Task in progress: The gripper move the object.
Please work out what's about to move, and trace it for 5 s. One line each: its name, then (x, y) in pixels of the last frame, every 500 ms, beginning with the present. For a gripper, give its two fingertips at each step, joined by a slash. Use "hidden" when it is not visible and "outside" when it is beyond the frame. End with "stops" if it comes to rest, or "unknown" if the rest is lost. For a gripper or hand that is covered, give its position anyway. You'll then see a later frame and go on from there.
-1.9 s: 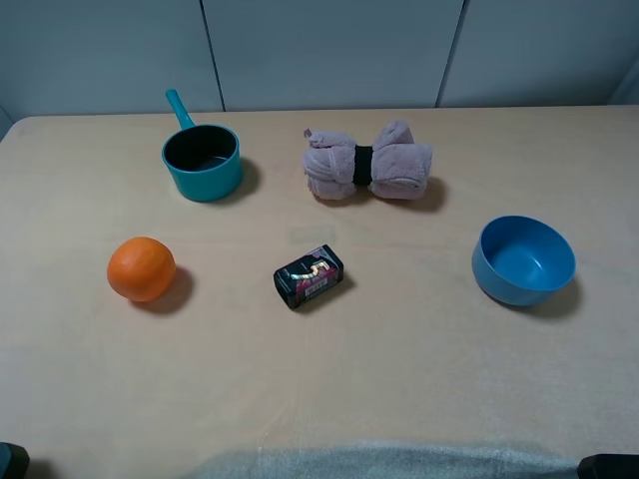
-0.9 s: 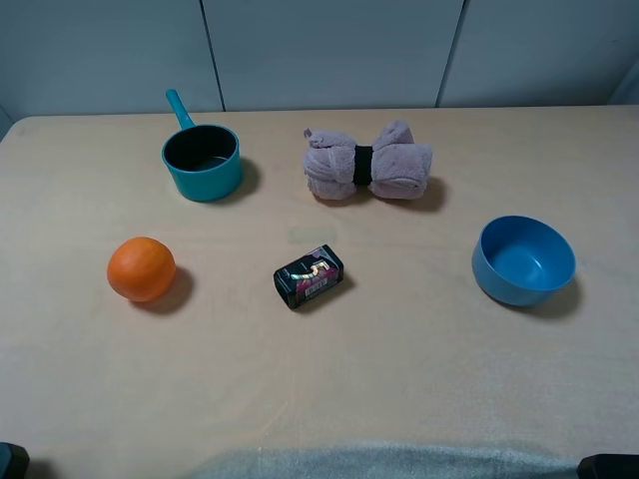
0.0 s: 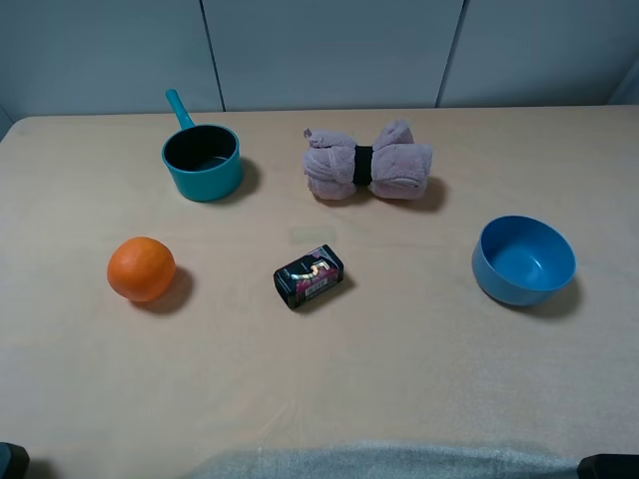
black gripper: outside outside outside outside (0, 179)/(32, 200) (6, 171)/(52, 193) (39, 202)/(86, 227) (71, 233)/(121, 262) (93, 239)/(143, 268) (98, 238)/(148, 268) (104, 234)/(155, 265)

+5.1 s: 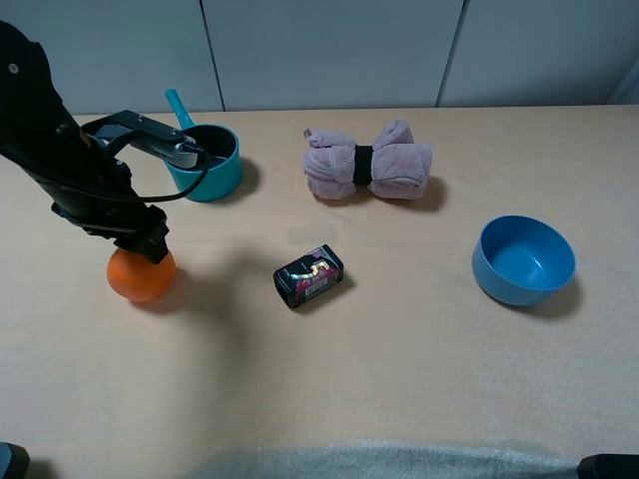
black gripper: (106, 233)/(158, 263) (116, 249)/(167, 281) (117, 254)/(168, 286) (115, 257)/(165, 289) (117, 255)/(167, 287) (117, 255)/(167, 287) (117, 255)/(167, 287) (117, 255)/(167, 287) (117, 256)/(167, 288) (118, 258)/(170, 290) (119, 259)/(172, 291)

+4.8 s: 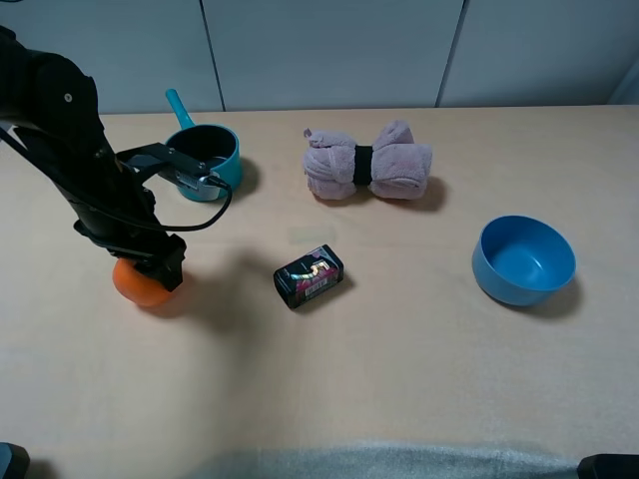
orange: (146, 274) (146, 274) (146, 274) (146, 274) (146, 274) (146, 274) (146, 274) (146, 274) (146, 274) (146, 274) (145, 254)

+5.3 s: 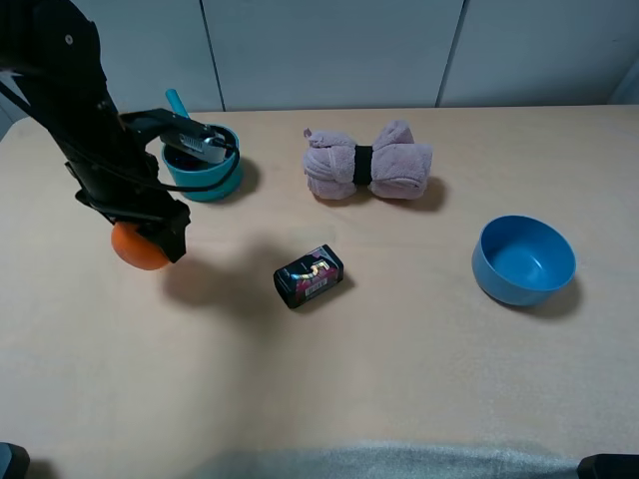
orange: (145, 237) (137, 176) (100, 143) (84, 128) (98, 129) (99, 142) (111, 166) (113, 171) stops
black gripper: (120, 230)/(175, 261) (109, 170)/(171, 200) (71, 140)/(138, 164) (55, 127)/(122, 145) (70, 129)/(134, 144) (72, 144)/(133, 156) (84, 168)/(142, 179) (86, 173)/(143, 184) stops

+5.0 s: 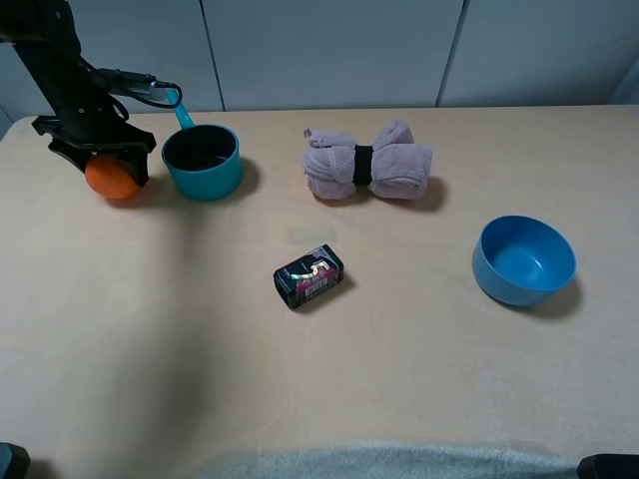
black gripper: (87, 175)/(144, 186) (88, 176)/(148, 186) (89, 177)/(151, 186) (90, 178)/(154, 186) (89, 178)/(153, 185) (67, 154)/(136, 161) (42, 130)/(117, 138) (27, 115)/(105, 124) outside outside outside

